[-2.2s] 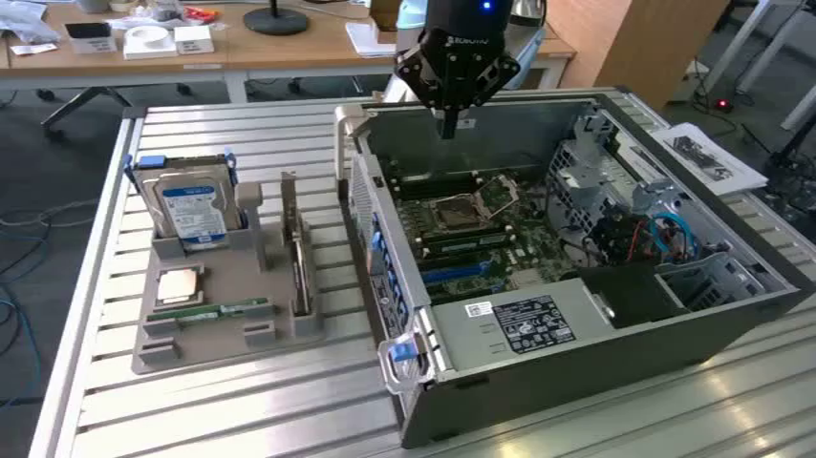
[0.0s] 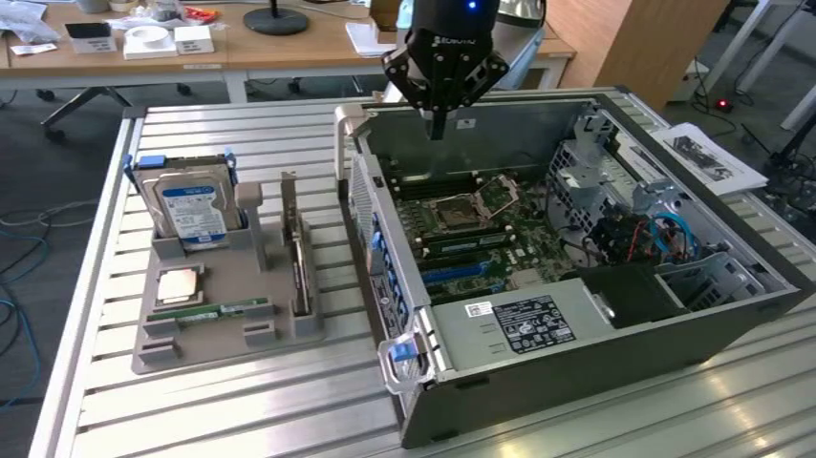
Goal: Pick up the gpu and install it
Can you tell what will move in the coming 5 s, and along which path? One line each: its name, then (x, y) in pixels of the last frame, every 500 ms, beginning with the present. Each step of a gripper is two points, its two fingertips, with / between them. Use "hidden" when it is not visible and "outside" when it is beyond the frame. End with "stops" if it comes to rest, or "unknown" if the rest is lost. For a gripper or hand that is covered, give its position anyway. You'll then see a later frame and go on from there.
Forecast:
gripper: (435, 135)/(434, 135) (428, 136)/(427, 136) (420, 137)/(420, 137) (413, 137)/(412, 137) (405, 138)/(404, 138) (397, 139)/(396, 139) (388, 140)/(388, 140) (380, 141)/(379, 141) (371, 142)/(371, 142) (362, 143)/(361, 143) (353, 144)/(352, 144)

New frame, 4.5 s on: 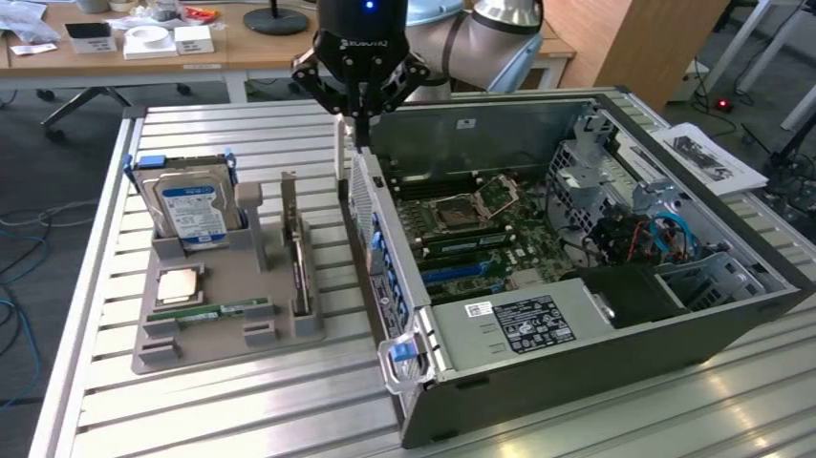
gripper: (362, 143)/(361, 143) (353, 144)/(352, 144) (343, 144)/(342, 144) (333, 145)/(333, 146) (322, 147)/(322, 147) (311, 148)/(311, 148) (302, 149)/(301, 149) (292, 150)/(291, 150) stops

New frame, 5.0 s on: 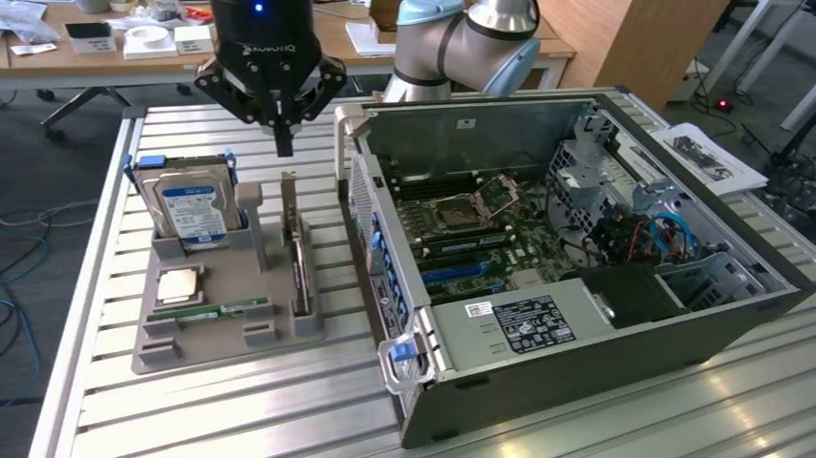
gripper: (286, 152)/(285, 152) (287, 158)/(286, 158) (288, 166)/(287, 166) (289, 170)/(288, 170) (284, 171)/(284, 171) (283, 171)/(283, 171) (283, 171)/(283, 171) (283, 171)/(283, 171) (290, 171)/(276, 172) (299, 170)/(266, 172) (300, 170)/(266, 172)

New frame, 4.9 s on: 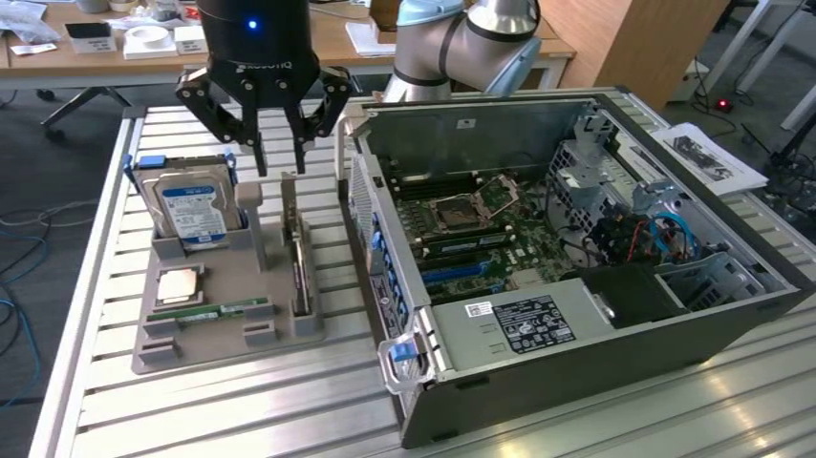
gripper: (300, 170)/(266, 172) (300, 170)/(266, 173) (300, 175)/(267, 178) (301, 181)/(268, 183) (301, 186)/(269, 188) (302, 191)/(270, 193) (302, 196)/(271, 199) (303, 201)/(271, 204) (304, 207)/(273, 210) (304, 213)/(274, 216) (305, 218)/(275, 221)

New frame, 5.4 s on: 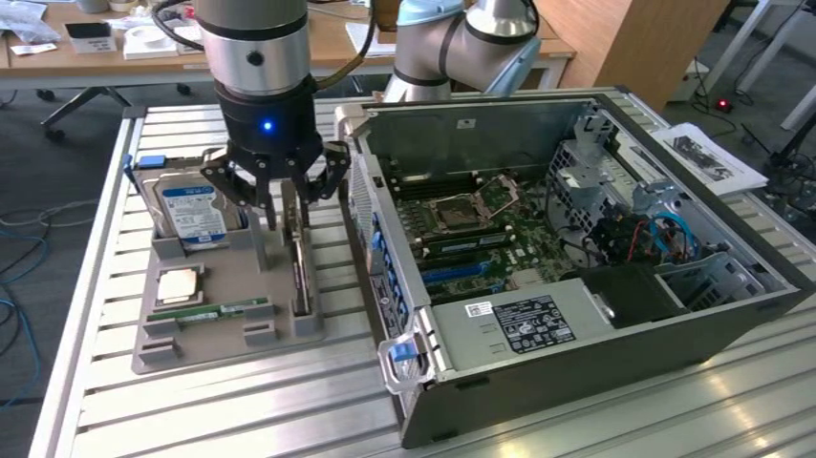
gripper: (305, 222)/(275, 225) (306, 227)/(276, 230) (306, 232)/(277, 234) (307, 236)/(278, 238) (307, 240)/(279, 243) (308, 245)/(279, 248) stops

